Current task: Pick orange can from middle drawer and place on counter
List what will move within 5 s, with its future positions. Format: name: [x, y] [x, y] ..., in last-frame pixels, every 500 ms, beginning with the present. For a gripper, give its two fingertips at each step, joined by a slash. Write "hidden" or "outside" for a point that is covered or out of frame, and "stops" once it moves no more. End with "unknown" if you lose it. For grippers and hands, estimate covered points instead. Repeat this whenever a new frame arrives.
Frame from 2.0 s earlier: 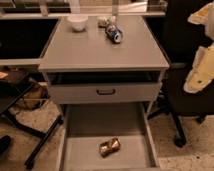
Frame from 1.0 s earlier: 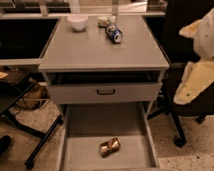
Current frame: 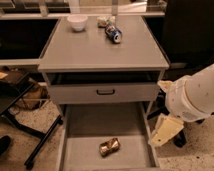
robot gripper with yellow fingers: [151, 143]/[158, 83] [141, 146]/[148, 90] [128, 153]/[135, 100] [113, 161]/[120, 111] [106, 164]/[113, 115] [100, 166]/[108, 121] [96, 161]/[108, 123] [96, 156]/[109, 119] [97, 156]/[109, 120] [99, 156]/[112, 121] [102, 156]/[115, 123]

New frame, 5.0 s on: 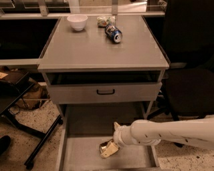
crushed orange can: [110, 147] [110, 147] [110, 147] [110, 147] [110, 147] [107, 147] [104, 148] [102, 143] [98, 135] [96, 126] [94, 123]
robot gripper with yellow fingers: [102, 156]/[115, 123] [103, 157]/[116, 125] [103, 157]/[117, 126] [104, 159]/[117, 128] [105, 160]/[117, 131] [104, 157]/[113, 135] [105, 153]/[112, 139] [104, 150]/[110, 136] [100, 142]/[108, 126] [98, 134]/[106, 117] [97, 131]/[104, 114]

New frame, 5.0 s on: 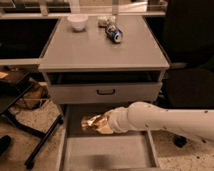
crushed orange can: [94, 123] [92, 116] [91, 94] [91, 77] [91, 77] [89, 66] [86, 45] [92, 47] [99, 48] stops
robot gripper with yellow fingers: [97, 131]/[104, 114] [95, 124]/[102, 106] [94, 102]/[101, 84] [94, 85]/[101, 67] [95, 85]/[102, 67] [93, 73]/[100, 56] [91, 52]/[97, 35] [97, 54]/[103, 39] [103, 56]/[108, 42] stops

